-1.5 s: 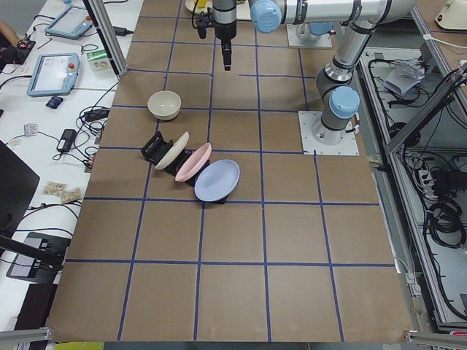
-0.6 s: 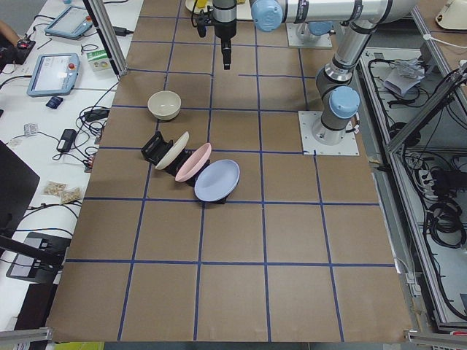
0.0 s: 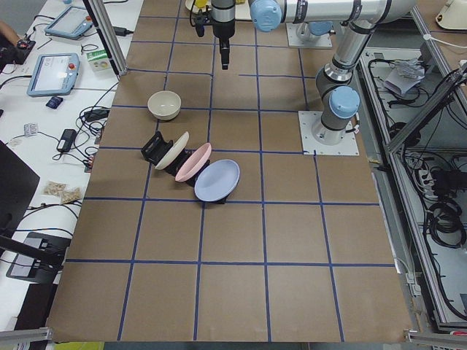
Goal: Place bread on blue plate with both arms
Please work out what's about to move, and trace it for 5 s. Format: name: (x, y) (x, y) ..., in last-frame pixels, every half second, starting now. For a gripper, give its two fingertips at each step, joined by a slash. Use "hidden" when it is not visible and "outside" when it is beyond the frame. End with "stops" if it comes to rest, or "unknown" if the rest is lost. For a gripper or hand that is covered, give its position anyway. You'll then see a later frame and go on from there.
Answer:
robot's left gripper: (224, 70)/(223, 55) (221, 77)/(218, 61) (218, 90)/(213, 73) (219, 118)/(213, 100) (226, 149)/(222, 128) (230, 184)/(226, 162) (226, 200)/(221, 177) (223, 204)/(217, 182) (224, 205)/(217, 185) (222, 201)/(219, 191) (220, 199)/(220, 199)

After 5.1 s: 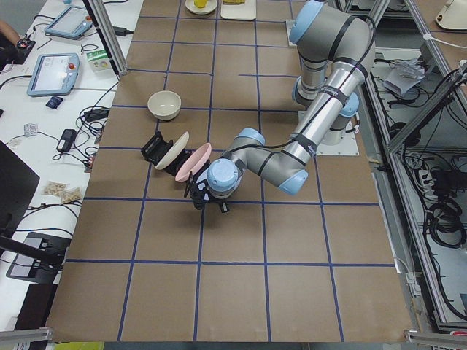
blue plate: (217, 180) (224, 173) (230, 163) (220, 126) (209, 89) (203, 70) (200, 63) (206, 63) (211, 64) (214, 67) (215, 69)
yellow ridged bread: (233, 1) (233, 1) (233, 1) hidden hidden hidden (233, 1) hidden hidden hidden (220, 3)
robot's left gripper: (220, 199)/(220, 199) (221, 195)/(221, 195) (232, 182)/(232, 182) (245, 149)/(245, 149) (218, 107)/(218, 107) (199, 78)/(199, 78) (202, 76)/(202, 76) (208, 74)/(208, 74) (212, 76)/(212, 76) (214, 78)/(214, 78) (214, 82)/(212, 73)
robot's right gripper: outside outside outside outside (235, 3)/outside (233, 4)/outside (232, 4)/(232, 2) (232, 0)/outside outside outside (220, 5)/(219, 4)

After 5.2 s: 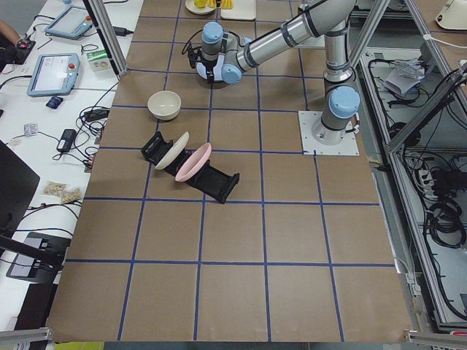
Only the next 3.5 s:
yellow ridged bread: (220, 3) hidden hidden hidden (212, 62) stops
robot's left gripper: (210, 83)/(207, 69) (199, 83)/(197, 69) (206, 78)/(203, 63) (221, 69)/(217, 53) (229, 70)/(226, 55) (229, 68)/(227, 53) (225, 66)/(223, 52) (225, 67)/(222, 53)
robot's right gripper: (218, 9)/(218, 8) (216, 30)/(216, 29) (213, 57)/(213, 56) (212, 67)/(212, 66) (210, 65)/(211, 58) (206, 33)/(207, 24) outside outside

